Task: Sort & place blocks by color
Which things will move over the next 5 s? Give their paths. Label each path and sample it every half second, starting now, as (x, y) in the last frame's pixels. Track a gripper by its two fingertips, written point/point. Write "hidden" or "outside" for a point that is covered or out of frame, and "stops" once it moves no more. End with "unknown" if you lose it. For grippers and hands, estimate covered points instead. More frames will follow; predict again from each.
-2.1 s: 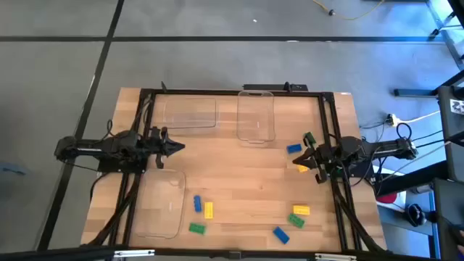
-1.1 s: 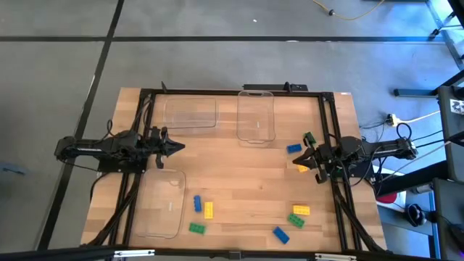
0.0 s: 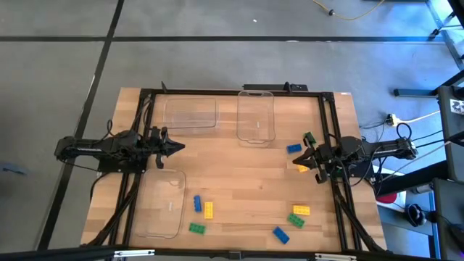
robot's right gripper: (293, 163)/(293, 162) (293, 163)/(293, 162) (293, 163)/(293, 162) (293, 163)/(293, 162) (307, 152)/(307, 151) (328, 116)/(327, 115) (289, 126)/(290, 125) (292, 169)/(299, 167) (300, 167)/(308, 165) stops

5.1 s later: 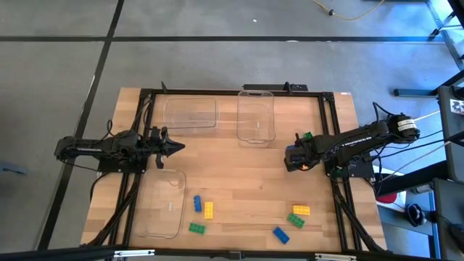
yellow block: (302, 165) (302, 165) (302, 165) hidden (247, 157) (246, 154) (246, 154) (243, 140) (241, 130) hidden (250, 127)
robot's left gripper: (185, 147)/(185, 147) (185, 147)/(185, 147) (185, 147)/(185, 147) (185, 147)/(185, 147) (185, 144)/(185, 144) (182, 134)/(182, 134) (201, 127)/(202, 134) (217, 128)/(219, 135) (204, 113)/(206, 121) stops
robot's right gripper: (298, 165)/(306, 163) (298, 165)/(306, 163) (299, 166)/(307, 165) (282, 174)/(285, 171) (245, 165)/(244, 160) (244, 163)/(244, 159) (245, 162)/(243, 157) (246, 162)/(244, 156) (249, 116)/(253, 112) (254, 126)/(259, 123) (250, 129)/(261, 123)

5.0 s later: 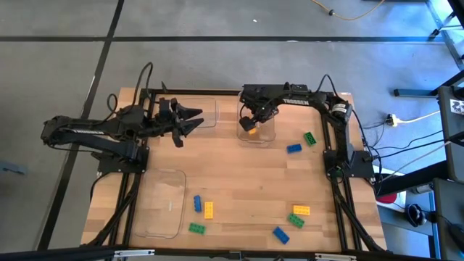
blue block: (294, 149) (294, 149) hidden (294, 149) (294, 149) (294, 149) hidden (263, 126) (259, 129) (256, 131) (254, 133)
robot's left gripper: (203, 111)/(204, 119) (203, 111)/(204, 119) (203, 113)/(204, 121) (202, 111)/(204, 118) (202, 109)/(204, 117) (202, 109)/(204, 117) (191, 102)/(193, 110) (194, 115)/(194, 124) (210, 118)/(211, 127) (244, 131)/(246, 142) (258, 132)/(258, 144)
robot's right gripper: (250, 129)/(261, 123) (256, 135)/(265, 124) (294, 154)/(302, 142) (298, 158)/(299, 144) (295, 155)/(295, 141) (294, 156)/(293, 145) (288, 143)/(291, 138) (256, 122)/(258, 117) (256, 129)/(257, 124) (253, 134)/(253, 128) (251, 136)/(250, 129)

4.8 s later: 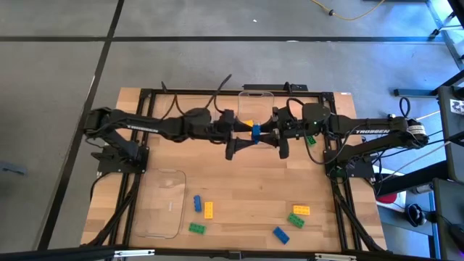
blue block: (256, 133) (251, 131) (241, 128) (206, 122) (190, 117) (195, 107) hidden hidden hidden (190, 120) hidden
robot's left gripper: (256, 130)/(257, 142) (258, 133)/(258, 142) (246, 130)/(246, 136) (211, 123)/(211, 128) (200, 120)/(200, 125) (202, 111)/(205, 115) (187, 118)/(192, 119) (185, 121)/(190, 122) (184, 119)/(193, 120) (192, 100)/(200, 102) (211, 107)/(213, 115)
robot's right gripper: (254, 137)/(253, 131) (248, 136)/(247, 129) (250, 136)/(248, 123) (258, 133)/(257, 118) stops

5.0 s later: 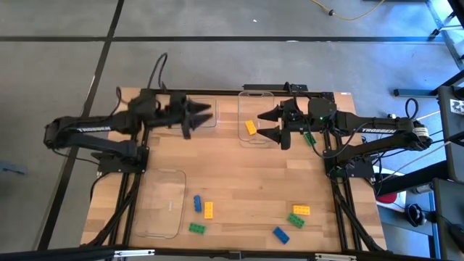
robot's left gripper: (211, 107)/(213, 115) (211, 109)/(212, 118) (211, 111)/(213, 120) (212, 115)/(213, 126) (212, 114)/(213, 125) stops
robot's right gripper: (257, 131)/(258, 117) (257, 130)/(258, 116) (257, 130)/(258, 117) (258, 131)/(258, 118) (264, 157)/(261, 146) (287, 225)/(295, 211) (278, 243)/(288, 228) (277, 243)/(288, 229) (283, 240)/(288, 233) (291, 223)/(292, 215) (270, 185)/(272, 180)

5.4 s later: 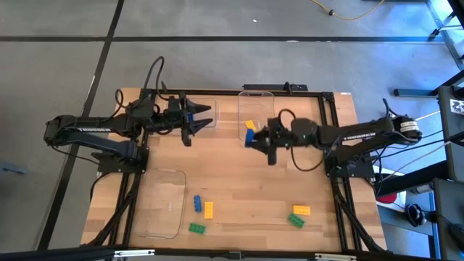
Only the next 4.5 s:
blue block: (249, 138) (244, 136) (231, 137) (229, 136) (228, 136) (205, 123) (195, 118) (196, 120) stops
robot's left gripper: (211, 108)/(213, 119) (219, 119)/(220, 130) (229, 127)/(230, 137) (232, 129)/(232, 139) (232, 129)/(232, 135) (204, 110)/(205, 115) (198, 114)/(199, 119) (199, 112)/(200, 116) (194, 104)/(198, 108) (203, 112)/(207, 115)
robot's right gripper: (246, 144)/(246, 138) (241, 142)/(241, 135) (230, 144)/(230, 138) (225, 144)/(225, 138) (225, 144)/(226, 137) (252, 152)/(255, 137) (267, 138)/(266, 125) stops

